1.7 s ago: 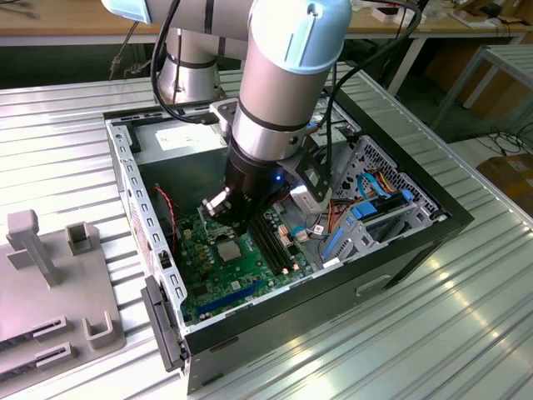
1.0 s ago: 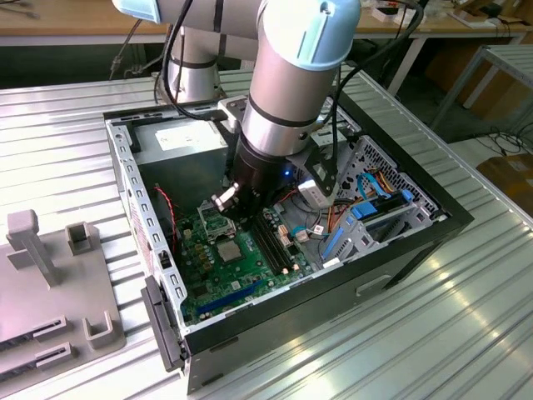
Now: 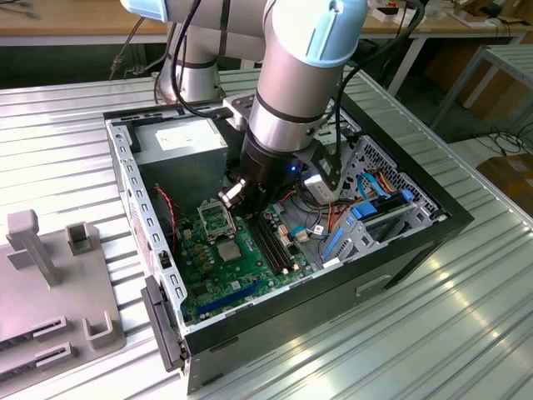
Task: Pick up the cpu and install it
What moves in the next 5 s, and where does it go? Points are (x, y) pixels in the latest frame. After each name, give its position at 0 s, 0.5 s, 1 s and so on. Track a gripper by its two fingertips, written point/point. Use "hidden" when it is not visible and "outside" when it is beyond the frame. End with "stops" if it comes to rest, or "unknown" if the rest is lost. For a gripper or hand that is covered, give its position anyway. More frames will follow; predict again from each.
gripper: (250, 222)/(250, 222) (251, 222)/(250, 222) (250, 222)/(250, 222) (250, 222)/(250, 222) (250, 222)/(250, 222) (250, 222)/(250, 222) (249, 218)/(249, 218) (247, 210)/(247, 210) (246, 206)/(246, 206) stops

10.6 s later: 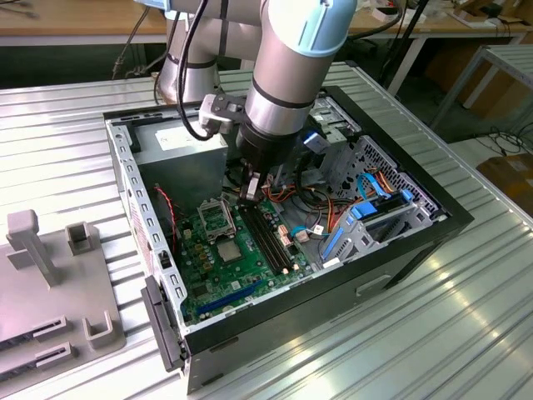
gripper: (244, 202)/(244, 203) (243, 202)/(243, 202) (242, 198)/(242, 198) (240, 192)/(240, 192) (240, 192)/(240, 193) (238, 196)/(238, 197) stops

